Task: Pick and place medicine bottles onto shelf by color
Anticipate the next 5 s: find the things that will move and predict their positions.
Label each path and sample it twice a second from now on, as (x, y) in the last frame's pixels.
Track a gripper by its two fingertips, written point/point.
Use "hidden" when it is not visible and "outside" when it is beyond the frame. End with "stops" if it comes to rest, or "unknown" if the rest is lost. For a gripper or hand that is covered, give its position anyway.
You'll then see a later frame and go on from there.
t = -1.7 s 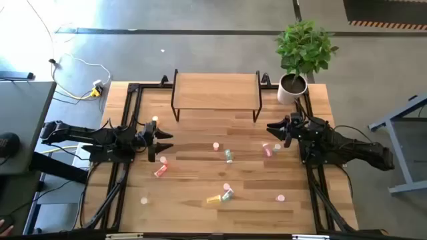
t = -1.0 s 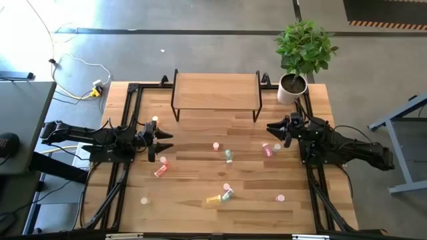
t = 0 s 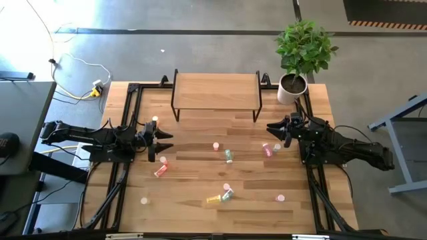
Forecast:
robot's left gripper: (174, 138)/(174, 146) (174, 138)/(174, 146) (174, 138)/(174, 145) (172, 130)/(170, 135) (163, 123)/(163, 130) (163, 136)/(164, 145) (163, 152)/(163, 162) (163, 155)/(163, 165) (164, 153)/(164, 163) stops

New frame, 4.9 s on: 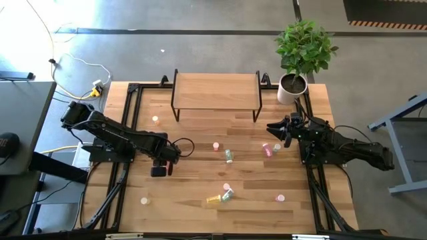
robot's left gripper: (164, 156)/(164, 161) (165, 158)/(165, 163) (176, 128)/(177, 133) (174, 72)/(177, 77) (182, 57)/(184, 62) (184, 76)/(186, 81) (183, 78)/(185, 82) (183, 78)/(185, 83) (183, 78)/(185, 83) (183, 77)/(186, 83) (187, 69)/(190, 74)

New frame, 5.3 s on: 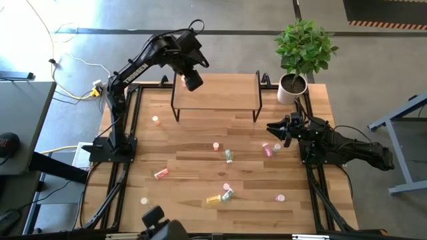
robot's left gripper: (193, 73)/(197, 79) (212, 87)/(214, 93) (218, 105)/(220, 111) (220, 127)/(221, 133) (215, 136)/(216, 142) (203, 136)/(204, 141) (193, 134)/(193, 139) (189, 133)/(188, 138) (189, 136)/(188, 141) stops
robot's right gripper: (266, 129)/(266, 125) (266, 128)/(267, 125) (266, 128)/(267, 125) (267, 126)/(267, 123) (269, 123)/(269, 120) (279, 120)/(281, 117) (281, 131)/(284, 129) (280, 139)/(284, 138) (278, 142)/(284, 141) stops

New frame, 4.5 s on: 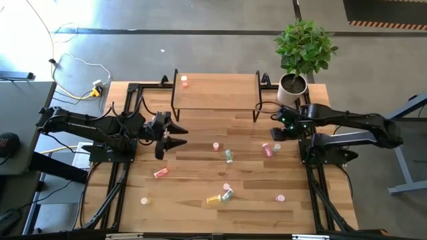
robot's left gripper: (189, 133)/(188, 142) (189, 134)/(188, 143) (189, 135)/(187, 144) (188, 135)/(187, 144) (188, 135)/(187, 144) (189, 129)/(189, 137) (188, 117)/(189, 124) (187, 113)/(189, 120) stops
robot's right gripper: (277, 141)/(285, 140) (276, 144)/(284, 142) (274, 147)/(282, 145) (275, 148)/(281, 147) (276, 150)/(280, 149) (267, 143)/(271, 142) (258, 120)/(262, 118) (260, 79)/(264, 76) (253, 81)/(256, 78) (246, 83)/(248, 79) (247, 84)/(249, 81)

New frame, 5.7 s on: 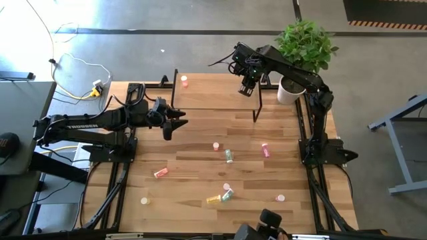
robot's left gripper: (186, 114)/(188, 121) (186, 114)/(188, 121) (186, 114)/(188, 121) (186, 114)/(188, 121) (185, 118)/(187, 124) (173, 117)/(177, 123) (148, 113)/(155, 119) (149, 115)/(153, 122) (153, 118)/(153, 127) (153, 116)/(156, 125) (154, 114)/(156, 121)
robot's right gripper: (247, 85)/(249, 81) (247, 85)/(249, 80) (247, 84)/(249, 79) (247, 82)/(249, 77) (246, 74)/(250, 69) (247, 77)/(251, 72) (246, 80)/(250, 75) (243, 84)/(247, 79) stops

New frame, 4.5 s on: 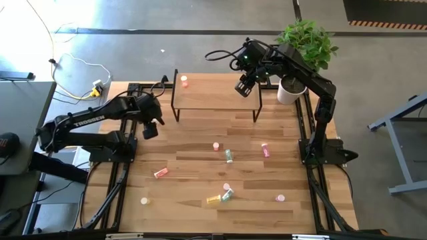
robot's left gripper: (153, 116)/(156, 125) (154, 114)/(156, 121) (154, 115)/(157, 122) (154, 114)/(157, 120) (155, 116)/(157, 119) (153, 117)/(155, 121) (150, 109)/(152, 112) (149, 91)/(152, 94) (153, 74)/(156, 78) (173, 63)/(176, 67) (189, 65)/(191, 69)

